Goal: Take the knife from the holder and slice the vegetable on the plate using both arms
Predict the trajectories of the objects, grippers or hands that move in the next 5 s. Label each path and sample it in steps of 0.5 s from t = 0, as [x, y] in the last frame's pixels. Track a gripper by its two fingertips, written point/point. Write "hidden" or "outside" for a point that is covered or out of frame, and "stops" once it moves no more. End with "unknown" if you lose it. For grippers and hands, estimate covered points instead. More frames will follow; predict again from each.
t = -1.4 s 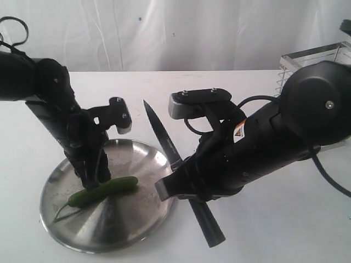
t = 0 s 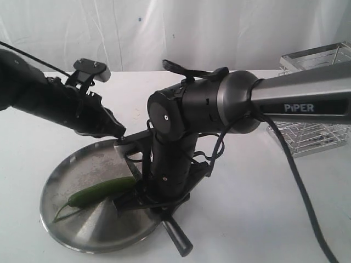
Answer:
black knife: [152, 196] [150, 196] [147, 196] [142, 193] [140, 195] [141, 201] [144, 200] [145, 200] [144, 200] [142, 198] [140, 197]
left gripper: [121, 136]/[125, 130] [125, 133]/[129, 127] [130, 130]/[133, 123] [129, 121]/[131, 113] [126, 125]/[128, 118] [128, 138]/[130, 132] [131, 142]/[133, 136] [135, 141]/[136, 135] [133, 144]/[134, 138] [129, 154]/[131, 148] [127, 161]/[128, 155]
right gripper: [157, 216]/[169, 212] [153, 216]/[166, 212] [150, 216]/[163, 212] [144, 212]/[157, 209] [141, 215]/[154, 211] [143, 221]/[157, 217] [146, 222]/[160, 218] [147, 222]/[161, 219] [147, 223]/[160, 219] [144, 221]/[158, 217] [142, 221]/[156, 217]

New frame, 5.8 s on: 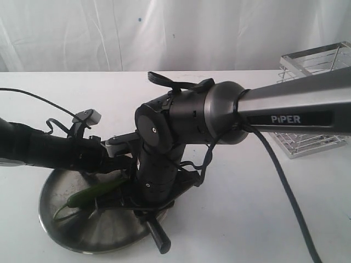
black knife: [138, 197] [137, 194] [133, 200] [131, 204] [133, 206] [143, 204] [147, 201] [133, 208] [130, 210] [128, 212] [126, 212]
green cucumber: [100, 192] [101, 191] [99, 192] [97, 194] [95, 197] [94, 199] stops
left gripper: [129, 167]/[131, 160] [131, 164]/[132, 158] [127, 169]/[128, 163] [122, 174]/[124, 168] [117, 178]/[120, 171] [116, 171]/[119, 164] [124, 137]/[125, 131] [109, 150]/[112, 144] [112, 153]/[114, 147] [114, 163]/[116, 157] [115, 177]/[117, 171]
right gripper: [140, 221]/[154, 218] [140, 218]/[154, 214] [138, 224]/[151, 220] [137, 230]/[150, 226] [140, 234]/[153, 230] [152, 234]/[166, 229] [151, 229]/[166, 224] [134, 236]/[148, 232] [132, 238]/[146, 234] [130, 239]/[144, 235] [129, 241]/[143, 237]

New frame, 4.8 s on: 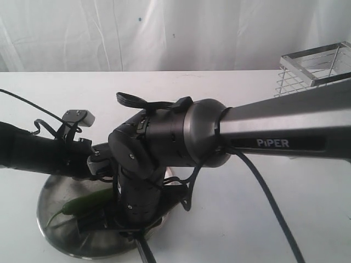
black knife: [128, 212] [124, 212] [124, 212] [125, 215] [125, 216] [127, 217] [131, 219] [142, 221] [161, 221] [169, 202] [170, 183]
green cucumber: [93, 201] [93, 202] [94, 202] [97, 206] [98, 206] [99, 208] [101, 212] [104, 217] [109, 225] stops
round steel plate: [105, 200] [105, 201] [106, 202] [110, 206] [111, 207] [112, 208] [115, 211] [121, 214] [127, 219] stops
left gripper: [114, 175]/[116, 169] [116, 180]/[118, 173] [120, 175]/[122, 169] [109, 183]/[112, 177] [108, 184]/[111, 178] [116, 183]/[118, 176] [123, 185]/[126, 179] [121, 174]/[123, 167] [115, 138]/[115, 130] [114, 134]/[114, 127] [98, 126]/[97, 118]
right gripper: [129, 239]/[143, 236] [129, 243]/[143, 240] [130, 243]/[144, 239] [136, 251]/[150, 248] [137, 253]/[151, 249] [138, 255]/[152, 251] [143, 257]/[157, 253] [155, 258]/[168, 253] [172, 253]/[185, 248] [175, 228]/[189, 223] [172, 205]/[185, 200]

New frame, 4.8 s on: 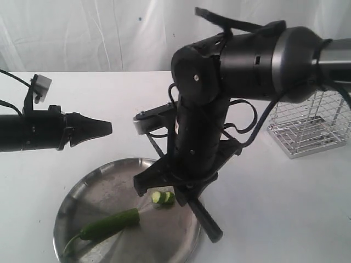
black knife: [177, 181] [160, 187] [156, 190] [158, 204] [143, 212] [140, 213] stops
left gripper: [112, 131]/[111, 124] [78, 117]/[76, 108] [43, 134]/[39, 121] [45, 133]/[43, 123] [52, 135]/[50, 126] [56, 144]/[54, 136] [60, 156]/[58, 147] [60, 158]/[59, 149] [60, 158]/[59, 149] [60, 158]/[59, 149] [61, 165]/[61, 156]
right gripper: [181, 204]/[194, 199] [157, 205]/[171, 201] [155, 208]/[169, 203] [154, 217]/[167, 214] [148, 201]/[164, 197] outside outside outside outside outside outside

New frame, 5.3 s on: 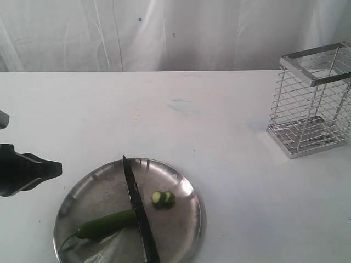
left gripper: [62, 173]/[61, 164] [62, 178]/[62, 169] [62, 184]/[62, 174] [63, 187]/[63, 178] [63, 187]/[63, 178] [63, 187]/[63, 178] [63, 187]/[63, 178] [63, 187]/[63, 178] outside outside outside

